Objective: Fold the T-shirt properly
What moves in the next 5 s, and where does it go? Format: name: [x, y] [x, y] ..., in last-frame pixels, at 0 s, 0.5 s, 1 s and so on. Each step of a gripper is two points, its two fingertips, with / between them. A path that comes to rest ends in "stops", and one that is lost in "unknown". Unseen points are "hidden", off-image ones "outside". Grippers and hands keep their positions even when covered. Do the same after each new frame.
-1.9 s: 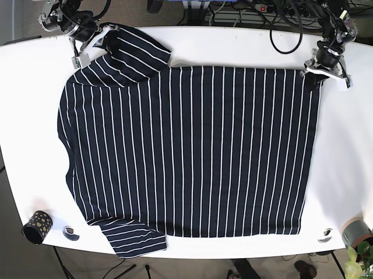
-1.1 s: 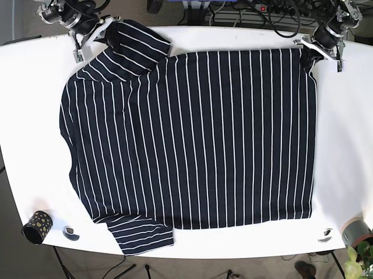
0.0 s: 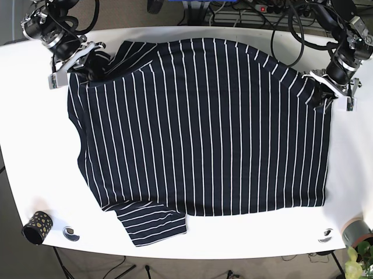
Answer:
navy striped T-shirt: [197, 130] [199, 151] [199, 156] stops
robot's left gripper: [317, 100]/[316, 100] [319, 126]/[319, 126] [325, 141]/[324, 141] [329, 145]/[329, 145] [339, 150]/[324, 153] [346, 133]/[326, 135] [344, 126]/[322, 125] [341, 124]/[318, 123] [343, 124]/[320, 122] [342, 119]/[320, 118] [337, 124]/[318, 125]
robot's right gripper: [101, 77]/[100, 77] [96, 125]/[95, 125] [101, 145]/[101, 145] [94, 150]/[94, 150] [92, 155]/[77, 156] [84, 136]/[61, 141] [80, 110]/[58, 113] [89, 107]/[68, 108] [84, 108]/[79, 108] stops

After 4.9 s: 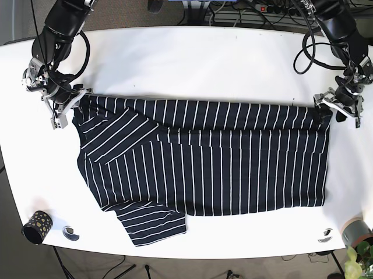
navy striped T-shirt: [198, 159] [203, 151] [207, 142] [213, 124] [213, 108] stops
robot's left gripper: [338, 123]/[317, 124] [327, 124]/[326, 124] [333, 111]/[332, 111] [345, 82]/[344, 82] [349, 70]/[348, 69] [359, 79]/[336, 77] [359, 113]/[335, 112] [355, 143]/[331, 142] [359, 134]/[335, 133] [363, 129]/[340, 130] [358, 125]/[335, 126]
robot's right gripper: [84, 108]/[80, 108] [85, 108]/[80, 109] [81, 105]/[76, 105] [82, 72]/[77, 73] [78, 55]/[73, 56] [92, 57]/[68, 60] [88, 102]/[64, 107] [100, 143]/[78, 149] [128, 165]/[109, 168] [135, 163]/[118, 166] [136, 163]/[124, 167]

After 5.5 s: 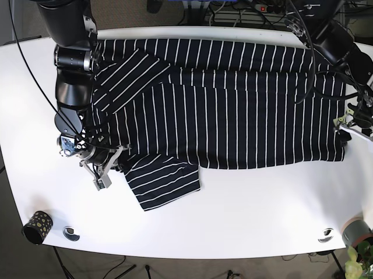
navy striped T-shirt: [209, 109] [209, 109] [209, 109] [209, 114] [210, 120] [210, 115] [202, 100] [201, 92] stops
robot's left gripper: [362, 140]/[341, 145] [362, 143]/[342, 151] [344, 155]/[324, 162] [332, 157]/[329, 158] [341, 167]/[340, 167] [347, 158]/[346, 158] [350, 130]/[350, 130] [347, 109]/[346, 109] [358, 111]/[334, 108] [348, 112]/[327, 108] [342, 103]/[321, 99]
robot's right gripper: [124, 165]/[122, 166] [125, 168]/[123, 169] [126, 168]/[124, 169] [126, 168]/[124, 169] [120, 183]/[118, 184] [106, 171]/[104, 172] [96, 141]/[93, 142] [94, 111]/[91, 113] [113, 109]/[87, 119] [117, 137]/[93, 143] [122, 137]/[100, 140]

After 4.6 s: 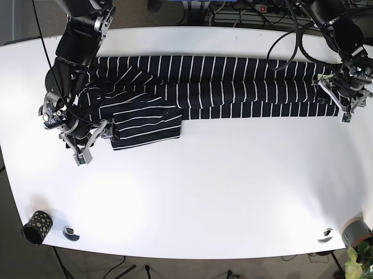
navy striped T-shirt: [201, 91] [201, 91] [201, 91] [200, 92] [202, 91] [203, 90] [204, 93] [203, 103] [202, 112] [203, 116] [203, 116]
robot's left gripper: [345, 108]/[324, 104] [342, 103]/[321, 99] [342, 103]/[321, 99] [341, 103]/[320, 99] [341, 104]/[321, 100] [342, 104]/[321, 100] [342, 104]/[321, 100] [338, 105]/[317, 101] [333, 123]/[314, 120] [359, 118]/[336, 122] [345, 109]/[324, 114]
robot's right gripper: [115, 139]/[92, 144] [126, 136]/[103, 141] [130, 140]/[122, 142] [120, 144]/[119, 144] [102, 124]/[102, 124] [97, 101]/[80, 104] [108, 93]/[83, 98] [125, 82]/[103, 87] [125, 110]/[102, 114] [123, 115]/[100, 119] [124, 114]/[101, 119]

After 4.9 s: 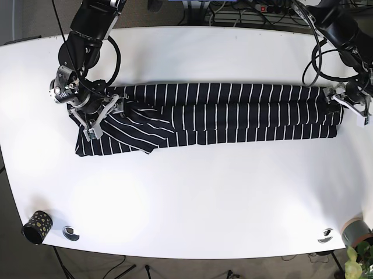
navy striped T-shirt: [203, 116] [203, 116] [202, 116] [187, 117] [172, 119] [169, 119] stops
robot's left gripper: [347, 109]/[326, 113] [342, 111]/[324, 115] [320, 115]/[318, 115] [299, 128]/[297, 127] [231, 130]/[229, 129] [220, 129]/[210, 124] [186, 134]/[171, 120] [244, 142]/[226, 132] [265, 122]/[257, 118] [264, 125]/[256, 122] [268, 133]/[259, 129]
robot's right gripper: [124, 114]/[101, 119] [124, 115]/[101, 119] [124, 115]/[101, 119] [125, 115]/[102, 119] [128, 115]/[104, 120] [128, 116]/[105, 120] [128, 117]/[105, 121] [126, 123]/[102, 128] [87, 149]/[66, 145] [75, 138]/[62, 129] [90, 130]/[77, 122]

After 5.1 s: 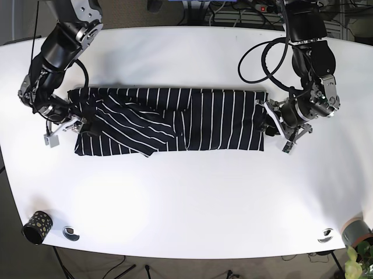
navy striped T-shirt: [167, 121] [168, 120] [147, 128] [146, 130] stops
robot's left gripper: [268, 134]/[259, 130] [264, 123]/[256, 119] [239, 123]/[232, 119] [198, 125]/[191, 122] [196, 125]/[189, 122] [196, 125]/[189, 121] [203, 131]/[195, 127] [227, 144]/[219, 139] [222, 147]/[214, 142] [172, 143]/[165, 136] [156, 121]/[150, 114]
robot's right gripper: [98, 130]/[83, 124] [102, 126]/[95, 123] [78, 137]/[76, 137] [103, 143]/[101, 144] [146, 138]/[142, 139] [171, 140]/[154, 148] [149, 134]/[129, 144] [179, 98]/[170, 105] [144, 126]/[134, 132] [105, 162]/[95, 165] [111, 164]/[102, 167]

